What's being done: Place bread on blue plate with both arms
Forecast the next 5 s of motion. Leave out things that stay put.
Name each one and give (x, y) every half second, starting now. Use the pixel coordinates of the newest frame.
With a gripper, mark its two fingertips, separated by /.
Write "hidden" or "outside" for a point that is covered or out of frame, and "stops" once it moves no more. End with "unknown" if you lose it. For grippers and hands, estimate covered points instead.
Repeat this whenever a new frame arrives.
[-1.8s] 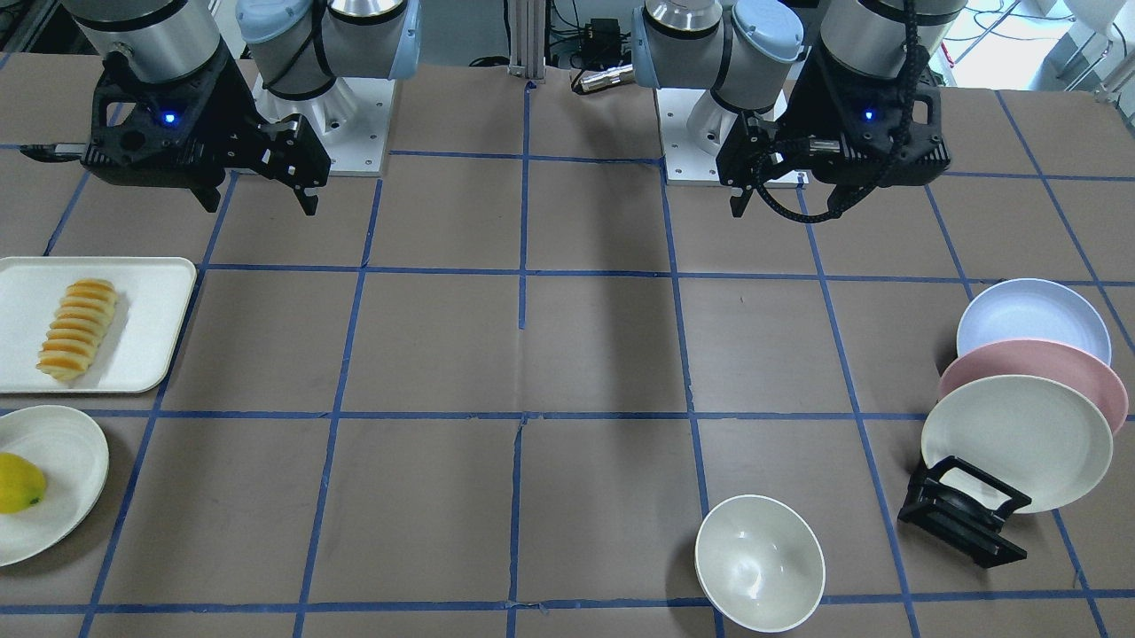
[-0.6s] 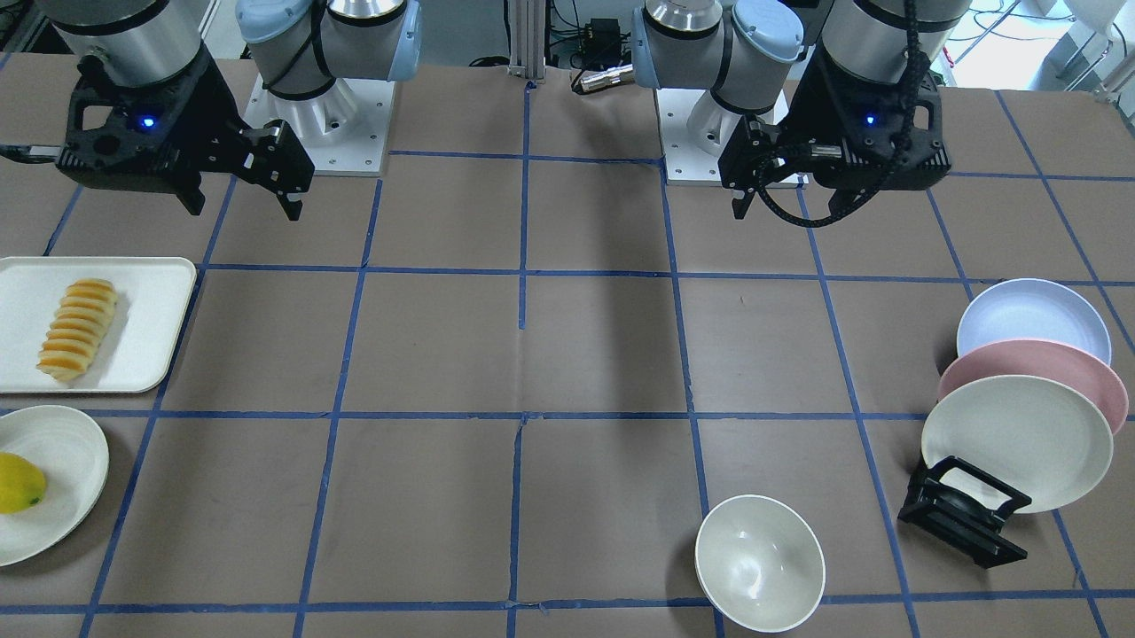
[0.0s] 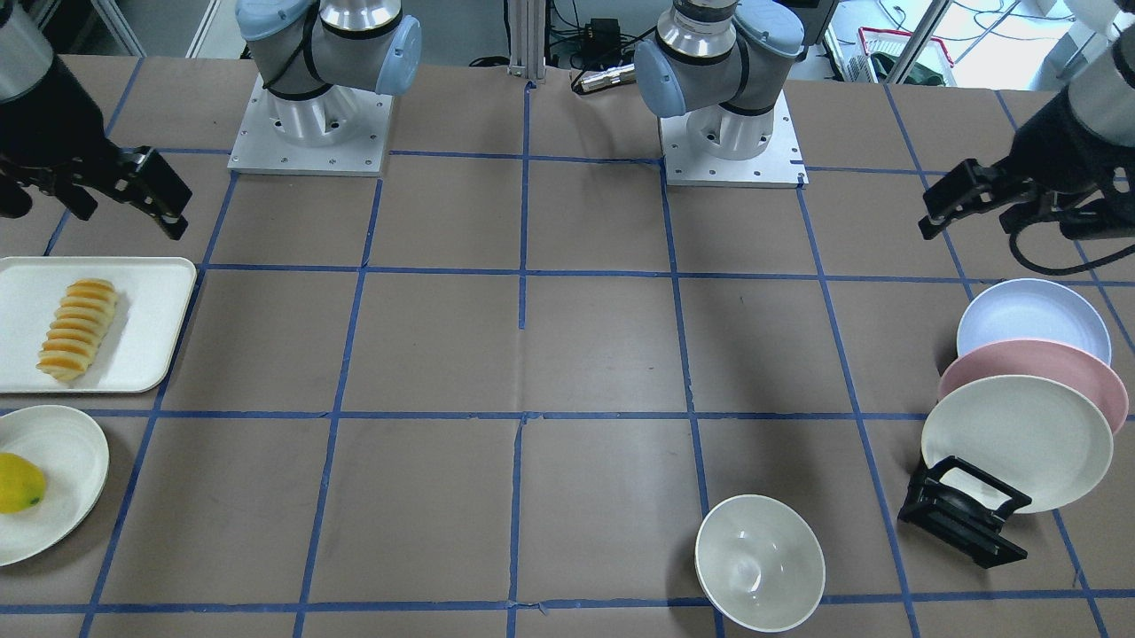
sliced bread loaf: (78, 328) (78, 328) (78, 328) (78, 328) (78, 328) (78, 328) (80, 325) (80, 312) (81, 299) (82, 287) (148, 289)
blue plate: (1034, 331) (1034, 331) (1034, 331) (1034, 331) (1034, 331) (1036, 331) (1049, 328) (985, 317) (916, 305) (846, 294) (749, 325)
robot's left gripper: (1001, 226)/(926, 232) (1120, 232)/(1057, 235) outside/(1111, 272) outside/(1102, 323) (1118, 349)/(1073, 344) (1095, 350)/(1087, 349) (1114, 341)/(1114, 341) (1121, 293)/(1121, 293) (1082, 257)/(1082, 257) (903, 306)/(903, 306) (730, 388)/(730, 388)
robot's right gripper: (177, 233)/(92, 214) (68, 242)/outside (48, 284)/outside (68, 302)/outside (85, 324)/(19, 313) (103, 334)/(41, 325) (100, 333)/(56, 326) (68, 307)/(49, 304) (47, 286)/(37, 284) (94, 291)/(85, 290) (179, 302)/(170, 301)

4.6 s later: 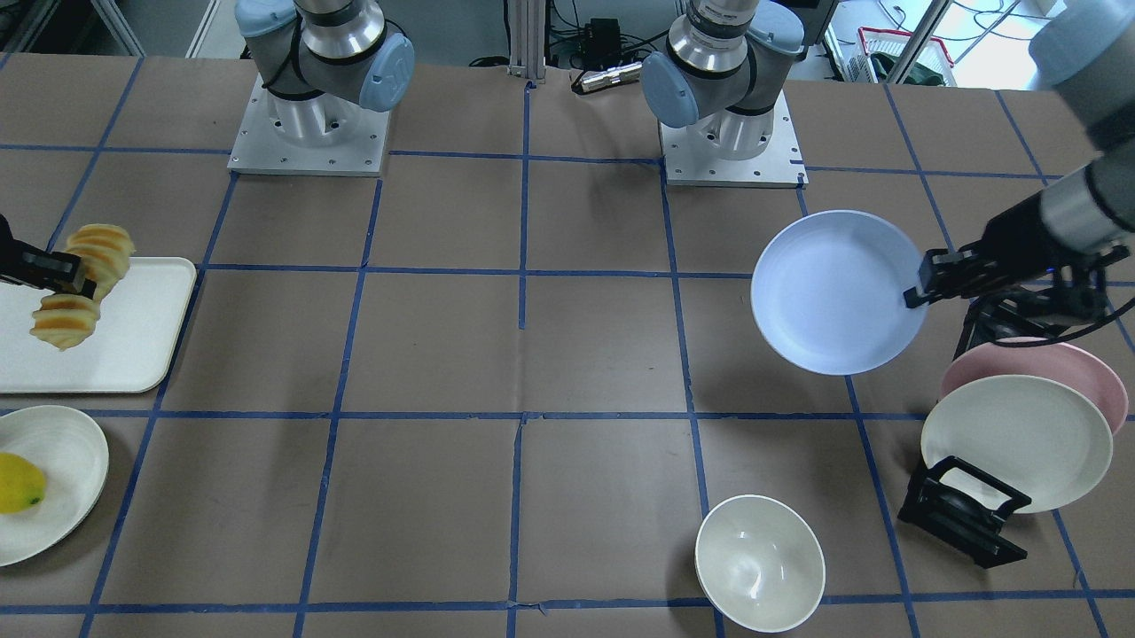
sliced bread loaf: (82, 285) (156, 289) (230, 294) (304, 298) (388, 329) (471, 362) (538, 390) (544, 398) stops
blue plate: (839, 292) (738, 329) (638, 366) (537, 403) stops
robot's left gripper: (886, 314)/(886, 314) (715, 394)/(715, 394) (616, 402)/(616, 402) (640, 408)/(604, 404) (739, 359)/(667, 355) (826, 253)/(742, 249) (812, 226)/(724, 218) stops
robot's right gripper: (102, 293)/(93, 292) (187, 303)/(179, 301) (249, 302)/(240, 300) (312, 302)/(303, 300) (399, 330)/(390, 329) (497, 358)/(489, 358) (545, 374)/(537, 374) (550, 388)/(541, 388) (567, 408)/(518, 408) (558, 400)/(492, 396) (415, 356)/(343, 340)

